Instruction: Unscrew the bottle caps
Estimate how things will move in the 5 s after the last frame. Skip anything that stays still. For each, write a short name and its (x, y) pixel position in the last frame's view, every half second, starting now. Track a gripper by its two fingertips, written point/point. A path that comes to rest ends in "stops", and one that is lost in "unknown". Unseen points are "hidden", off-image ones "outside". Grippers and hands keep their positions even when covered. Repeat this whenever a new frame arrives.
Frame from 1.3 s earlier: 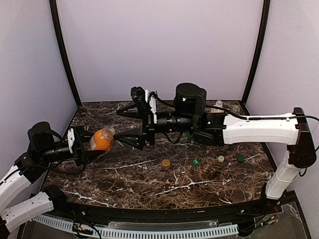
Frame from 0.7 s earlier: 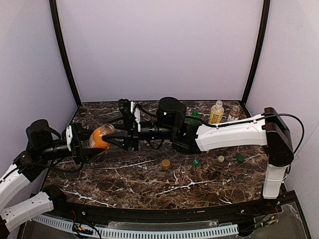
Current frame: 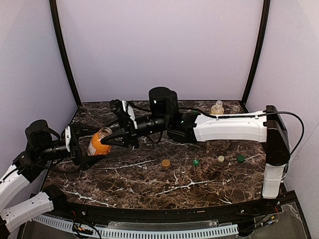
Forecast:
orange juice bottle: (100, 142) (134, 146) (157, 123) (160, 119) (165, 126) (167, 128) stops
robot's left gripper: (99, 129)/(105, 155) (97, 129)/(103, 156) (88, 126)/(100, 146) (78, 125)/(94, 138) (75, 126)/(92, 137) (74, 126)/(91, 136) (75, 126)/(91, 136) (74, 125)/(91, 136) (75, 125)/(92, 136) (69, 125)/(86, 133) (63, 131)/(80, 134)
robot's right gripper: (103, 141)/(102, 132) (131, 145)/(130, 138) (150, 117)/(155, 112) (157, 111)/(164, 110) (162, 120)/(168, 119) (162, 122)/(169, 120) (158, 125)/(175, 121) (149, 117)/(165, 105) (184, 132)/(191, 113) (236, 127)/(252, 123) (255, 130)/(271, 136)

